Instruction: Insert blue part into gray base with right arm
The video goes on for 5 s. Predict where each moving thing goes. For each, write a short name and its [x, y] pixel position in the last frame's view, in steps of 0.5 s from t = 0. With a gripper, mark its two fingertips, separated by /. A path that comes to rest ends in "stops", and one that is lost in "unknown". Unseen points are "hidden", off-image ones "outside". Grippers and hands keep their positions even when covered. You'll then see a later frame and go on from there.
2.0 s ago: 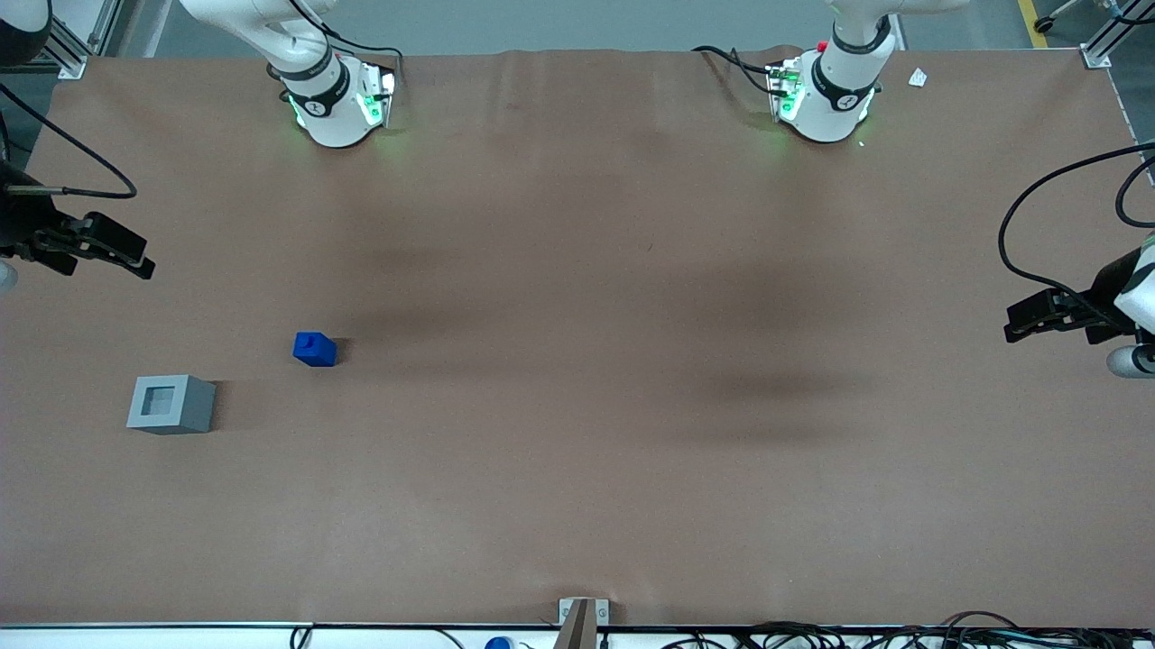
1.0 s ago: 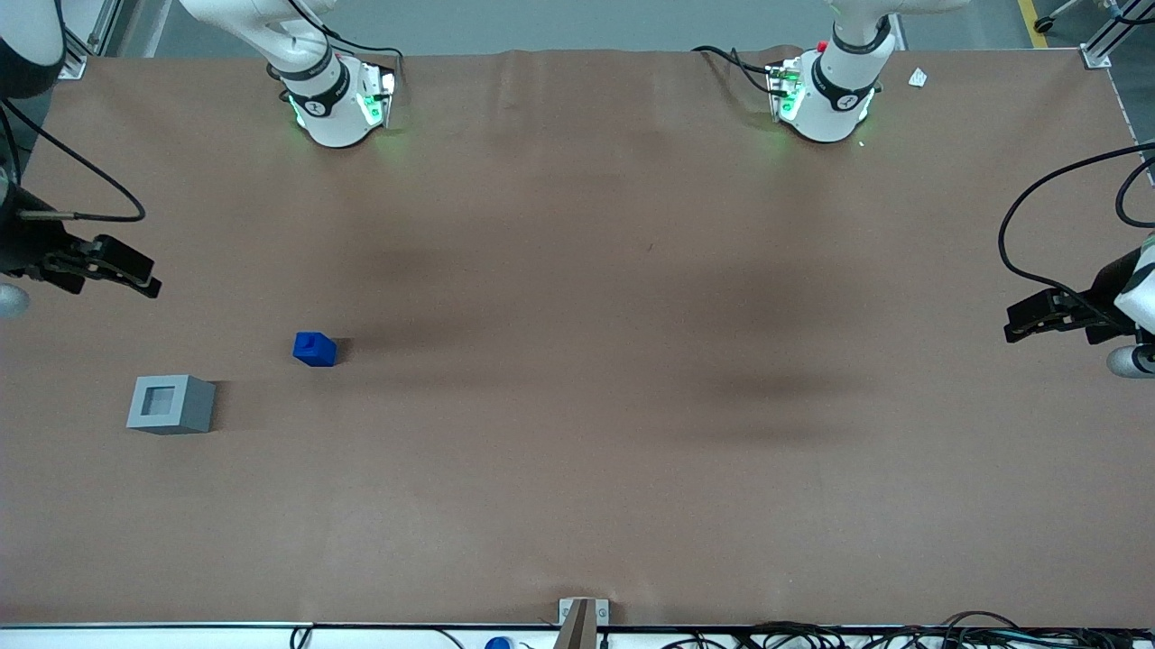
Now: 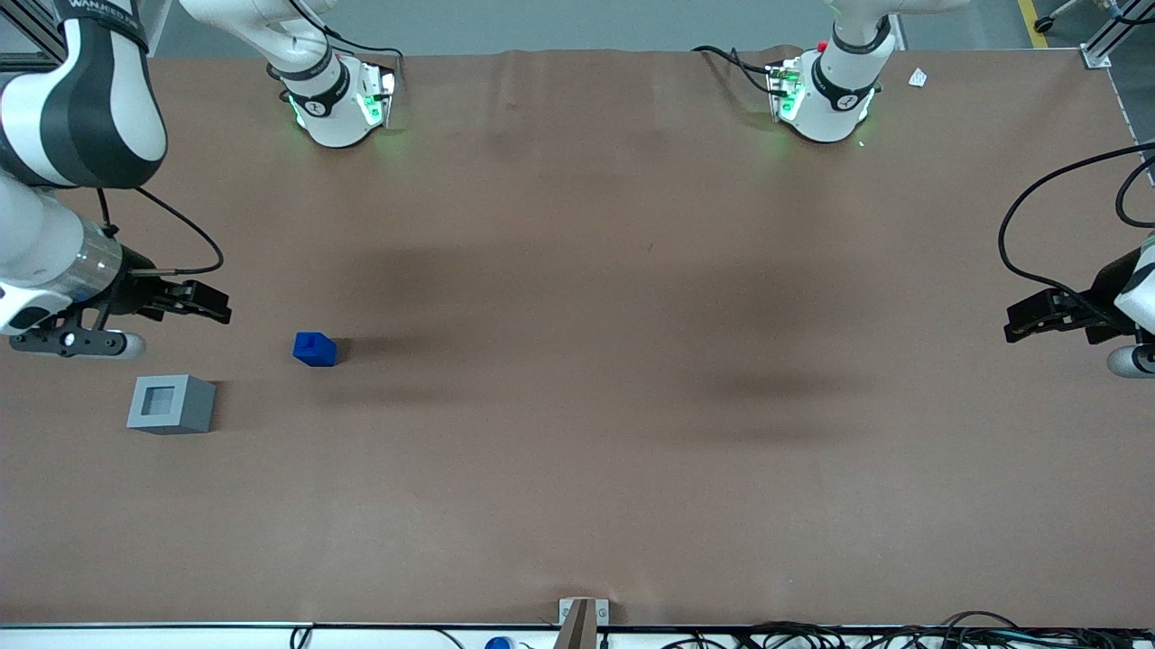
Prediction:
blue block part: [316, 350] [316, 350] [316, 350] [316, 350] [309, 349] [298, 347] [269, 347] [190, 354] [145, 372] [140, 386] [138, 393]
gripper: [165, 315]/[226, 317] [202, 332]/[258, 334] [258, 342]/[308, 342] [274, 342]/[319, 344] [288, 342]/[324, 343] [294, 343]/[319, 344] [250, 336]/[277, 338] [161, 342]/[189, 346] [122, 366]/[151, 369] [122, 380]/[150, 383] [117, 388]/[146, 388]

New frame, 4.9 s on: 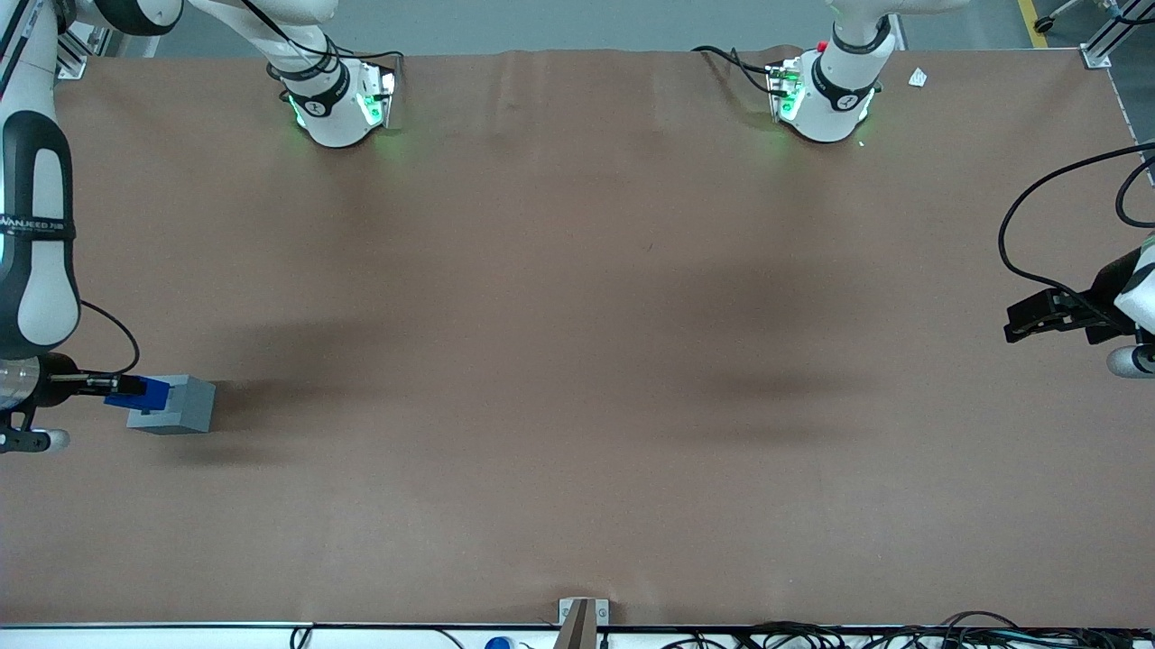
gripper: [114, 387]/[143, 388] [117, 391]/[145, 390] [117, 392]/[145, 392] [118, 392]/[146, 391] [117, 391]/[145, 390] [122, 393]/[150, 392] [120, 391]/[147, 390] [120, 389]/[148, 388] [110, 391]/[152, 390] [72, 381]/[127, 378] [54, 334]/[117, 329]

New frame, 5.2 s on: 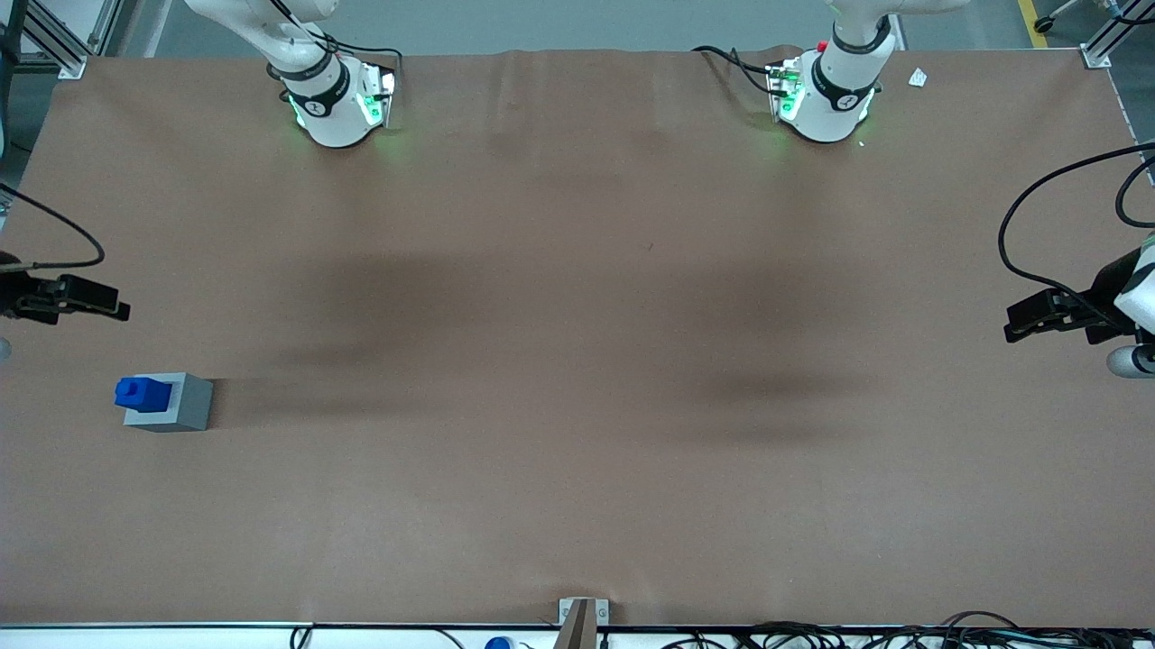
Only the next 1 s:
gripper: [63, 317]/[127, 313] [101, 268]/[169, 266] [103, 212]/[174, 208]

